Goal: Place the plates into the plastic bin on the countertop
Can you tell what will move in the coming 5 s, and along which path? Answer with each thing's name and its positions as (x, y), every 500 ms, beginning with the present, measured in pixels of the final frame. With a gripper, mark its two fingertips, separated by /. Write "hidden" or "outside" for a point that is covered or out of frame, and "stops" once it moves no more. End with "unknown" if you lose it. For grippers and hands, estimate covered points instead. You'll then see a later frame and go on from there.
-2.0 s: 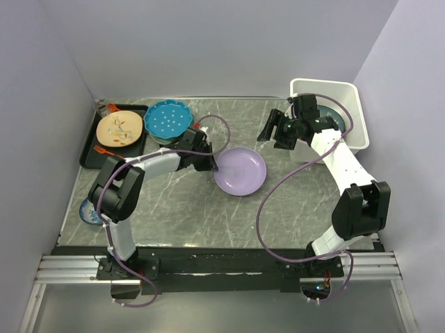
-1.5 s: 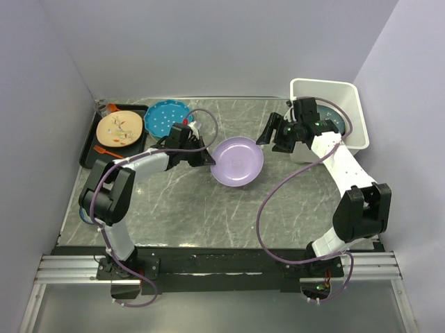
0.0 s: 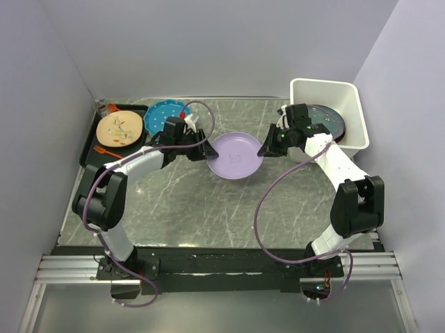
purple plate: (235, 155) (235, 155) (234, 155) (234, 155) (234, 154) (235, 150) (238, 143) (247, 134) (262, 122) (280, 112) (297, 108)
robot's left gripper: (213, 157)/(218, 155) (206, 157)/(220, 153) (203, 154)/(220, 149) (202, 150)/(219, 145) (196, 147)/(213, 142) (189, 146)/(206, 140) (181, 144)/(199, 137) (185, 151)/(202, 144) (187, 153)/(204, 146) stops
robot's right gripper: (259, 155)/(259, 155) (257, 157)/(258, 157) (257, 157)/(257, 157) (257, 158)/(257, 158) (257, 157)/(258, 157) (258, 152)/(258, 152) (262, 147)/(263, 147) (271, 140)/(272, 140) (285, 132)/(285, 132) (301, 124)/(301, 125) (316, 119)/(317, 120)

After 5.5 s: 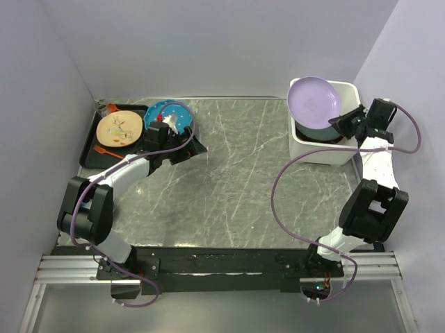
purple plate: (314, 103) (324, 104) (321, 117) (320, 123) (319, 119) stops
robot's left gripper: (189, 157)/(206, 150) (191, 156)/(207, 149) (191, 154)/(207, 147) (192, 154)/(208, 147) (192, 154)/(208, 147) (192, 154)/(208, 147) (186, 154)/(204, 147) (174, 146)/(191, 137) (162, 150)/(177, 137) (152, 144)/(164, 132) (150, 139)/(157, 131)
robot's right gripper: (331, 121)/(331, 122) (340, 124)/(340, 124) (337, 135)/(337, 135) (335, 131)/(337, 136) (332, 126)/(338, 135) (313, 107)/(322, 117) (269, 109)/(280, 117) (253, 115)/(265, 121) (247, 120)/(259, 126) (246, 124)/(258, 129) (247, 124)/(259, 130)

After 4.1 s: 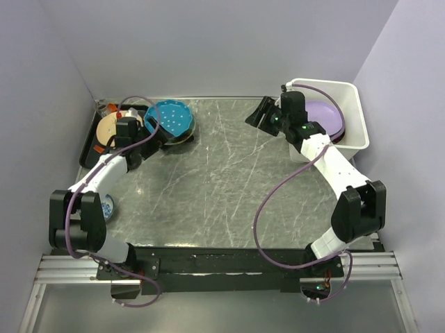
blue polka-dot plate: (168, 119) (168, 119) (168, 119) (168, 119) (170, 120) (171, 122) (174, 126) (177, 130) (179, 133) stops
robot's left gripper: (158, 149)/(173, 136) (153, 143)/(162, 133) (150, 139)/(157, 131) (152, 137)/(154, 133) (152, 134)/(152, 134) (153, 133)/(153, 133) (154, 133)/(154, 133) (156, 135)/(156, 135) (156, 138)/(156, 138) stops
robot's right gripper: (247, 121)/(258, 126) (246, 124)/(258, 129) (247, 125)/(259, 130) (248, 126)/(260, 131) (248, 128)/(260, 134) (245, 127)/(257, 133) (236, 130)/(249, 136) (231, 131)/(243, 138) (217, 141)/(228, 148) (202, 140)/(211, 148) (195, 139)/(202, 146)

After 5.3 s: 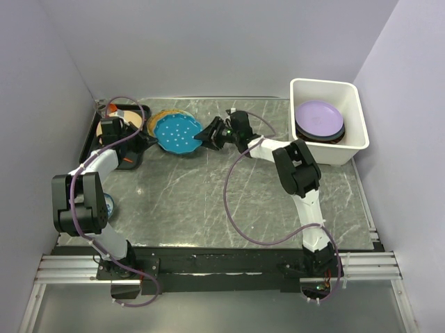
blue polka-dot plate: (179, 134) (181, 133) (183, 133) (184, 133) (187, 130) (194, 124) (208, 116) (228, 106) (254, 99) (281, 100) (302, 104)
robot's left gripper: (157, 140)/(157, 139) (158, 137)/(158, 137) (155, 137)/(160, 131) (149, 132)/(160, 120) (149, 135)/(159, 122) (148, 135)/(159, 122) (150, 139)/(162, 126) (164, 142)/(177, 130) (172, 143)/(187, 132) (177, 145)/(193, 135) (178, 145)/(194, 135)
robot's right gripper: (194, 138)/(199, 144) (197, 144)/(198, 145) (199, 144)/(200, 145) (202, 145)/(203, 146) (204, 137)/(205, 139) (212, 133)/(213, 134) (226, 128)/(227, 129) (246, 119)/(247, 121) (271, 115)/(272, 116) (295, 115)/(296, 117) (316, 120)/(317, 123)

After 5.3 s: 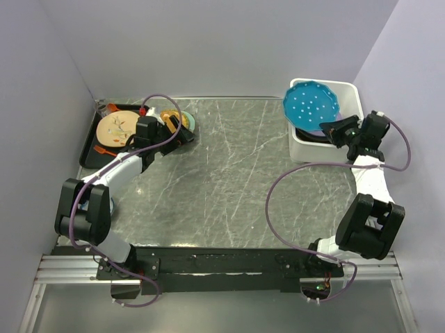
blue polka-dot plate: (311, 106) (323, 111) (326, 114) (327, 113) (327, 109) (330, 95) (324, 101) (321, 107) (320, 113) (319, 116) (319, 117)
robot's right gripper: (322, 125)/(323, 127) (332, 129)/(332, 132) (335, 132)/(335, 134) (335, 131)/(335, 133) (336, 127)/(336, 130) (338, 113)/(338, 115) (332, 117)/(332, 120) (330, 122)/(331, 124) (326, 129)/(327, 131) stops

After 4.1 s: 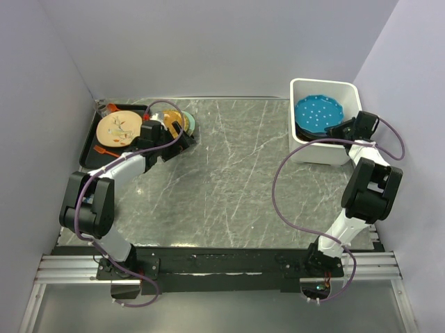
robot's left gripper: (179, 152)/(195, 142) (179, 152)/(195, 142) (179, 153)/(195, 143) (177, 155)/(194, 145) (175, 147)/(192, 138) (164, 146)/(181, 135) (150, 144)/(165, 131) (150, 135)/(159, 126) (149, 137)/(158, 128) (154, 131)/(158, 127) (157, 134)/(161, 129)
robot's right gripper: (326, 129)/(327, 132) (327, 130)/(328, 133) (325, 126)/(328, 135) (328, 116)/(334, 130) (329, 95)/(336, 109) (289, 95)/(300, 105) (268, 101)/(280, 110) (263, 105)/(275, 114) (262, 109)/(274, 117) stops

